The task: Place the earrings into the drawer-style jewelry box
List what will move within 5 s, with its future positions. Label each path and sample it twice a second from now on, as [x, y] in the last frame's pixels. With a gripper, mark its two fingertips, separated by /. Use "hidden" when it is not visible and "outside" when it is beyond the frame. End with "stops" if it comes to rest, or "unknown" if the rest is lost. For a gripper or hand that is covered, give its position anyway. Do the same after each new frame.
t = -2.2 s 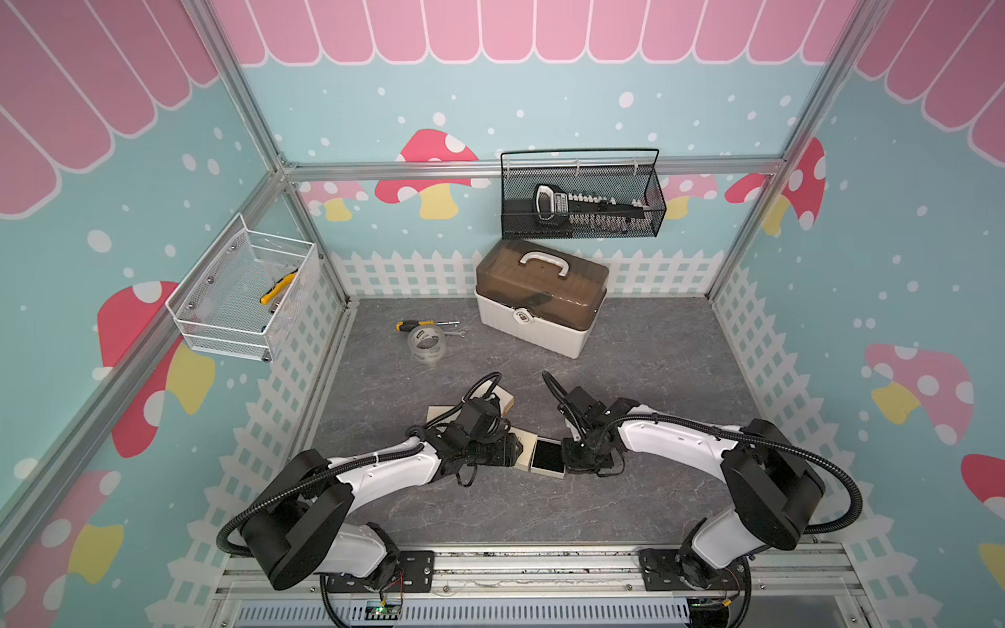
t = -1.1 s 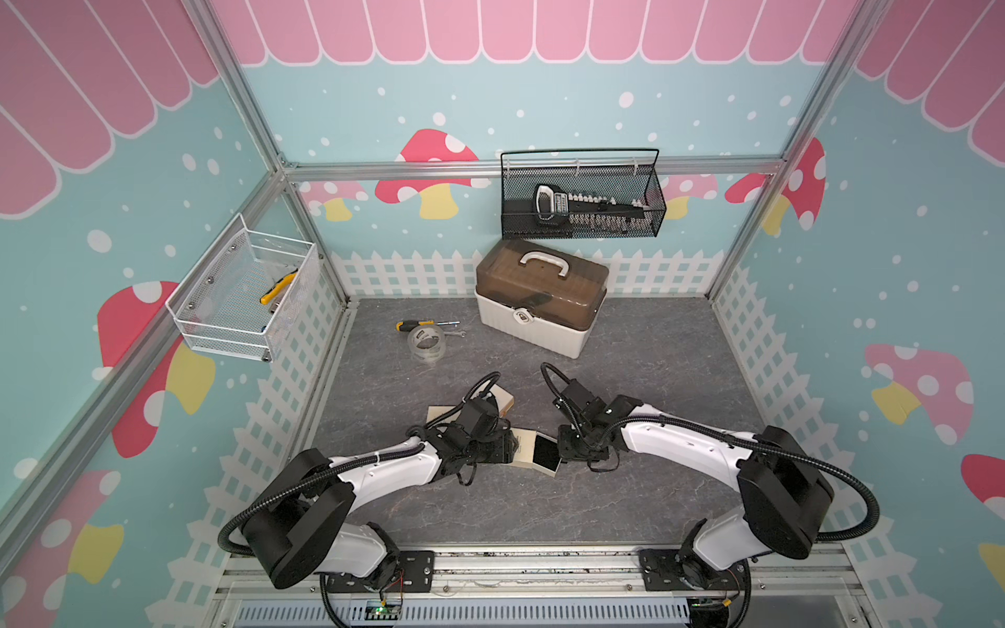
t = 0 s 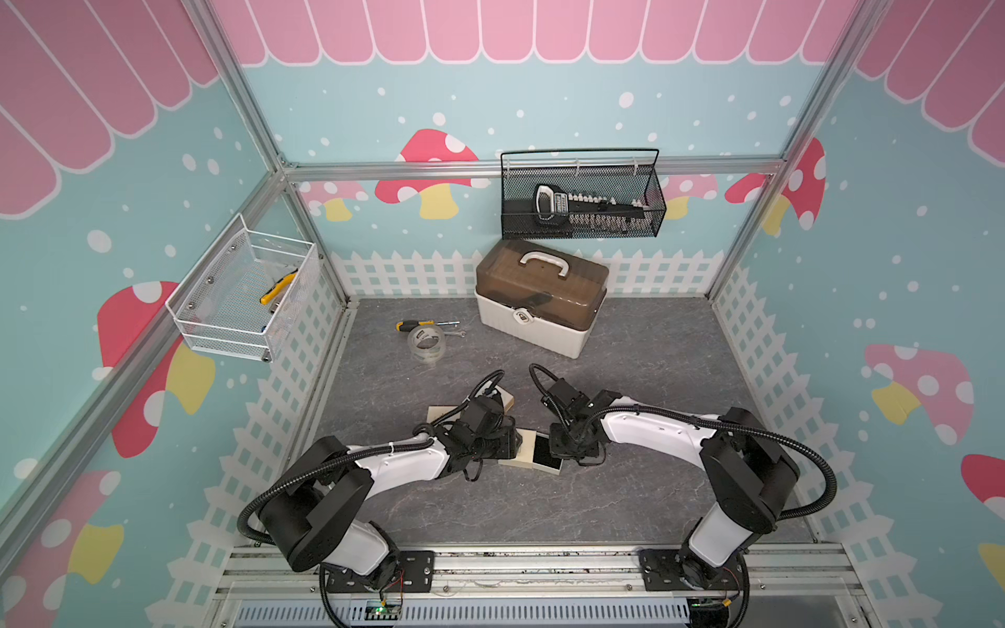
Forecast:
tiny silver earring: hidden hidden hidden [594, 460] [594, 460] [594, 460] [594, 460] [594, 460] [591, 455] [588, 449] [579, 445]
robot's left gripper: [502, 440]/[521, 441] [503, 439]/[521, 440] [500, 439]/[521, 440] [486, 419]/[518, 422] [517, 436]/[546, 443] [538, 452]/[566, 463] [541, 448]/[569, 458] [542, 448]/[570, 458] [542, 449]/[570, 459] [532, 442]/[561, 450] [512, 437]/[537, 438]
robot's right gripper: [561, 452]/[564, 452] [561, 448]/[563, 448] [556, 451]/[564, 452] [573, 430]/[593, 427] [586, 451]/[599, 447] [589, 454]/[598, 451] [590, 457]/[598, 454] [593, 459]/[597, 457] [594, 457]/[594, 457] [593, 445]/[594, 445] [575, 438]/[575, 438]

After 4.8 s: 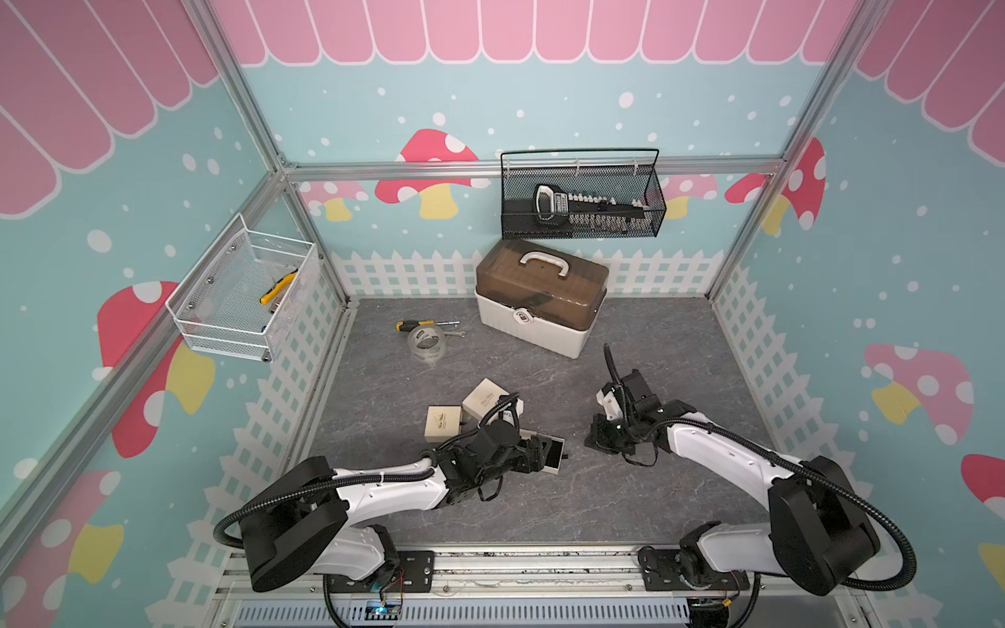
tiny silver earring: [586, 446] [569, 444] [553, 442] [546, 443] [545, 446] stops
robot's right gripper: [585, 443]/[586, 443] [558, 438]/[558, 438] [544, 439]/[545, 440] [543, 443]/[543, 444] [542, 445]/[543, 445] [545, 444]/[545, 444] [545, 441]/[549, 444] [544, 435]/[544, 435] [546, 441]/[546, 441] stops

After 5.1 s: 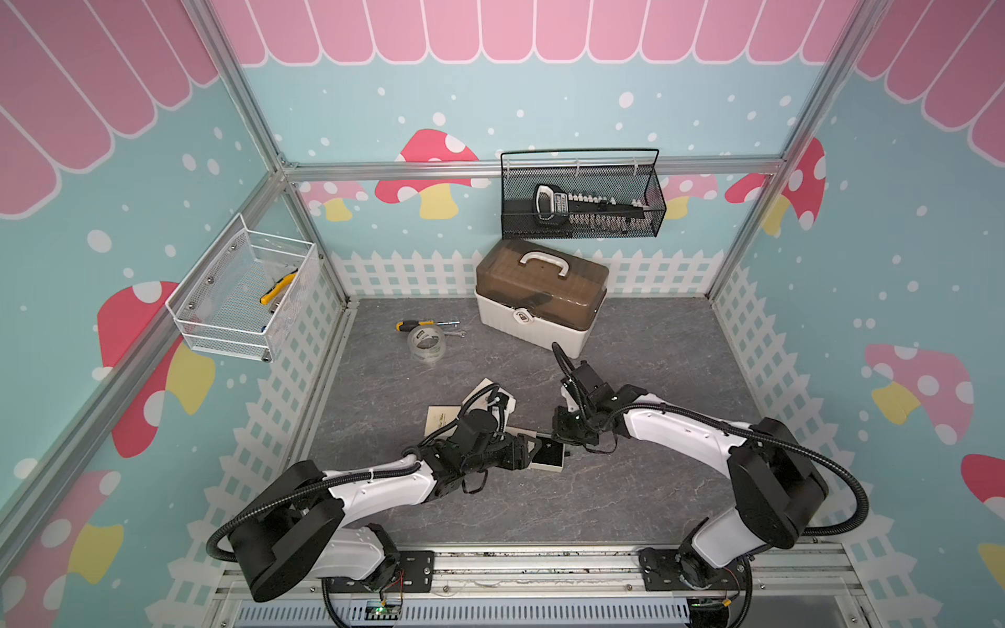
robot's left gripper: [523, 443]/[544, 447] [523, 437]/[546, 442] [553, 448]/[577, 457] [563, 450]/[587, 460] [563, 451]/[587, 461] [563, 452]/[587, 461] [563, 452]/[587, 462] [563, 452]/[587, 461] [563, 448]/[587, 457] [550, 439]/[574, 447] [543, 441]/[568, 449]
robot's right gripper: [551, 445]/[552, 445] [572, 435]/[575, 435] [610, 445]/[617, 445] [608, 454]/[615, 453] [607, 456]/[612, 455] [608, 456]/[612, 456] [609, 456]/[609, 456] [607, 456]/[608, 456] [602, 450]/[602, 450] [593, 448]/[593, 448] [592, 457]/[592, 457]

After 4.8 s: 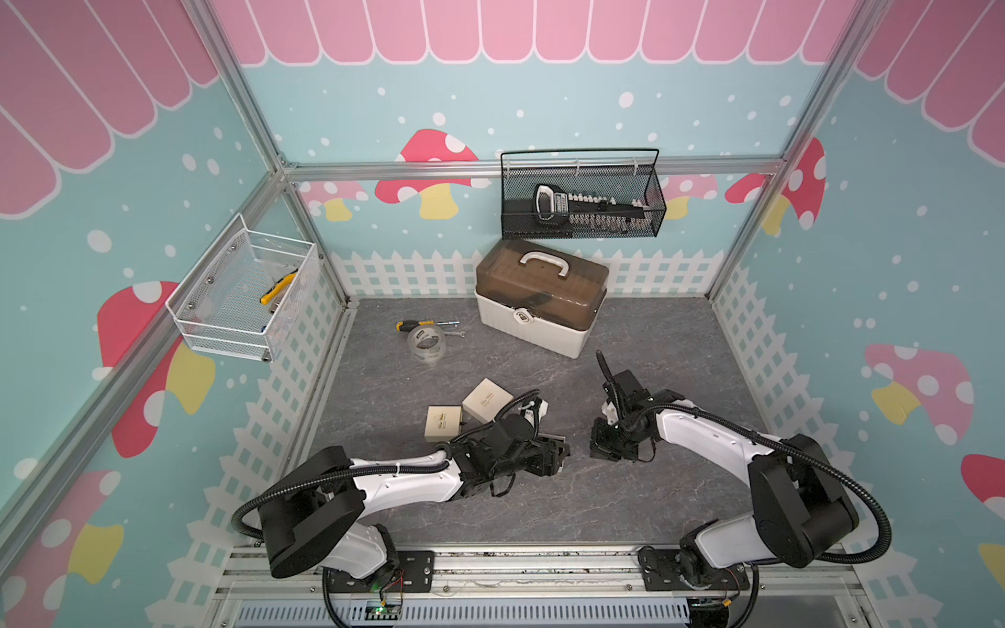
tiny silver earring: [592, 463] [592, 463] [592, 463] [592, 463] [592, 463] [567, 452] [549, 447] [540, 449] stops
robot's left gripper: [543, 441]/[568, 449] [543, 442]/[568, 449] [543, 442]/[568, 450] [543, 442]/[568, 450] [543, 442]/[568, 450] [517, 437]/[541, 441] [511, 441]/[532, 444] [517, 446]/[538, 450] stops
robot's right gripper: [592, 455]/[592, 455] [592, 462]/[592, 462] [590, 461]/[596, 463] [593, 462]/[594, 462] [594, 460]/[594, 460] [571, 448]/[571, 448] [546, 446]/[546, 446] stops

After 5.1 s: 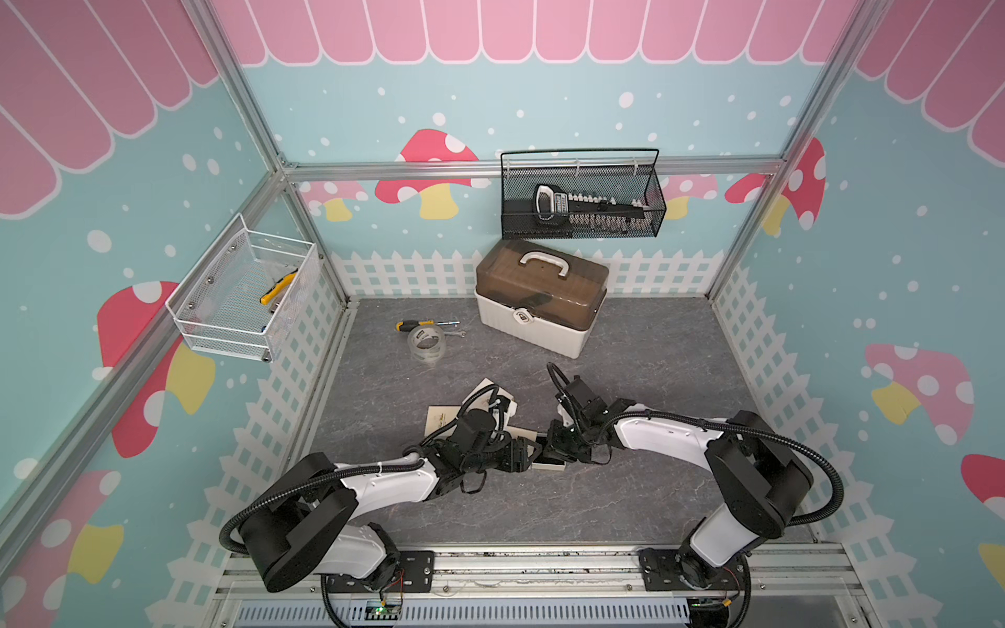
tiny silver earring: hidden hidden hidden [546, 451] [545, 451] [531, 462] [528, 463] [520, 466] [513, 464] [512, 463] hidden
tiny silver earring: [539, 454] hidden hidden [551, 446] [550, 447] [537, 462] [534, 463] [525, 471] [518, 468] stops
robot's left gripper: [520, 445]/[541, 450] [524, 445]/[544, 450] [534, 444]/[550, 449] [526, 437]/[543, 440] [497, 452]/[516, 455] [489, 454]/[509, 453] [490, 458]/[508, 456] [487, 453]/[504, 449] [482, 450]/[498, 445] [476, 467]/[491, 462] [481, 466]/[495, 461]
robot's right gripper: [544, 453]/[548, 455] [547, 446]/[552, 448] [548, 441]/[549, 441] [567, 428]/[567, 428] [565, 441]/[565, 441] [551, 459]/[552, 459] [556, 455]/[557, 454] [536, 470]/[537, 469] [535, 440]/[541, 436] [512, 451]/[515, 446] [509, 461]/[513, 453]

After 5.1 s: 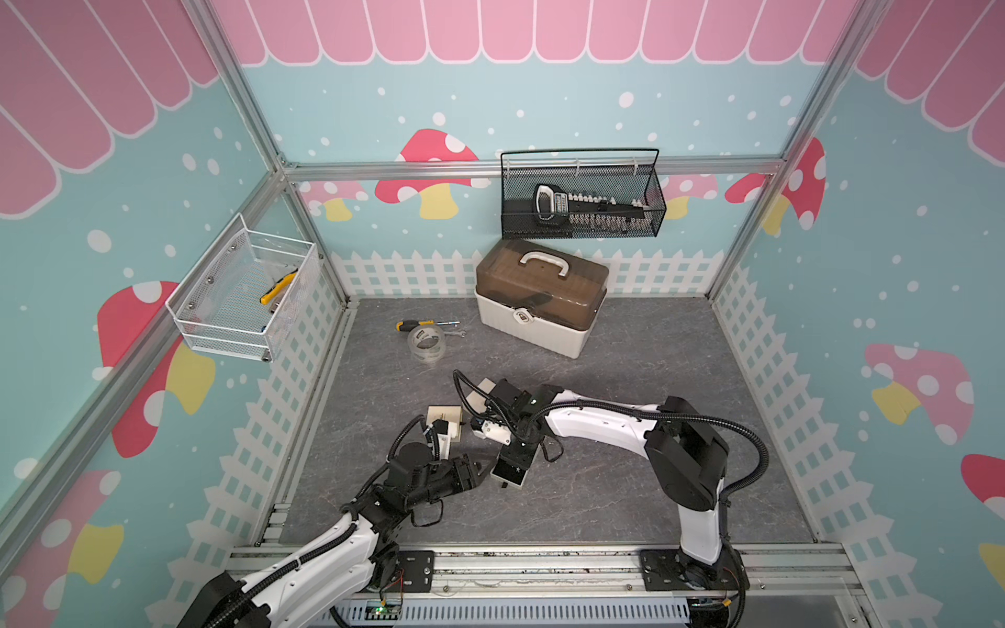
cream drawer-style jewelry box: [517, 452] [518, 451] [518, 451] [518, 451] [526, 444] [535, 435] [539, 431] stops
tiny silver earring: hidden hidden hidden [513, 462] [521, 454] [531, 444] [532, 440] hidden hidden hidden hidden
tiny silver earring: [517, 468] [518, 467] [518, 466] [518, 466] [525, 459] [534, 451] [535, 447] hidden hidden hidden hidden
robot's left gripper: [481, 465]/[496, 461] [482, 464]/[496, 460] [481, 465]/[495, 461] [483, 473]/[497, 471] [494, 479]/[509, 478] [513, 457]/[528, 456] [507, 447]/[521, 445] [497, 452]/[510, 449] stops
robot's right gripper: [511, 463]/[514, 454] [511, 459]/[513, 455] [513, 457]/[513, 457] [512, 441]/[512, 441] [533, 409]/[534, 409] [555, 404]/[555, 404] [544, 416]/[544, 416] [533, 429]/[533, 429] stops

